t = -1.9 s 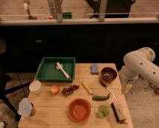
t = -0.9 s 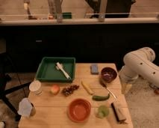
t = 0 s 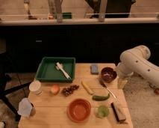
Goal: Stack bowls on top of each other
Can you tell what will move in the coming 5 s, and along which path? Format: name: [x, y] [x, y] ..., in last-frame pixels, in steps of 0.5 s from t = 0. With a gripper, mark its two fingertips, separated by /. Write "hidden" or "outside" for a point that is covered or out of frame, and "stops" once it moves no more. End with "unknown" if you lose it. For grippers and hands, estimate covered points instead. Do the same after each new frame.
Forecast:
robot's right gripper: [119, 89]/[114, 71] [115, 85]/[110, 68] [113, 82]/[107, 66] [111, 78]/[106, 63] [111, 78]/[106, 62] [111, 77]/[106, 62] [111, 74]/[107, 61] [110, 74]/[107, 61] [109, 74]/[106, 61] [109, 75]/[105, 63] [109, 76]/[106, 64]

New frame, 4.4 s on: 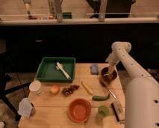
dark purple bowl: [109, 75] [109, 75] [109, 75] [109, 75] [110, 76] [110, 76] [110, 75] [110, 73] [109, 72] [106, 71] [103, 73]
robot's right gripper: [109, 74]/[106, 62] [109, 76]/[106, 64] [109, 76]/[106, 65] [108, 75]/[106, 66] [107, 72]/[107, 69] [107, 70]/[107, 70] [108, 68]/[108, 68] [108, 67]/[108, 66] [106, 64]/[106, 63] [103, 63]/[102, 62] [100, 65]/[100, 65]

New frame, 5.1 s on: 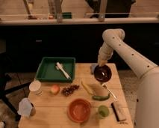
dark purple bowl: [103, 74] [100, 78] [99, 79] [98, 80] [97, 82] [93, 85] [88, 88] [86, 91] [85, 94] [83, 97] [82, 101]
robot's right gripper: [99, 66]/[99, 65] [96, 70]/[96, 69] [95, 72]/[94, 71] [95, 72]/[94, 71] [93, 73]/[93, 72] [88, 76]/[88, 76] [83, 80]/[83, 80] [81, 83]/[80, 82] [80, 86]/[79, 85] [78, 89]/[77, 88] [76, 94]/[75, 93]

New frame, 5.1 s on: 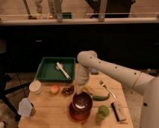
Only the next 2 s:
dark purple bowl: [82, 102] [82, 102] [81, 102] [81, 104] [80, 106]
robot's right gripper: [76, 94]/[76, 93] [76, 94]/[75, 93] [76, 94]/[75, 94] [74, 96]/[73, 96] [74, 99]/[73, 98]

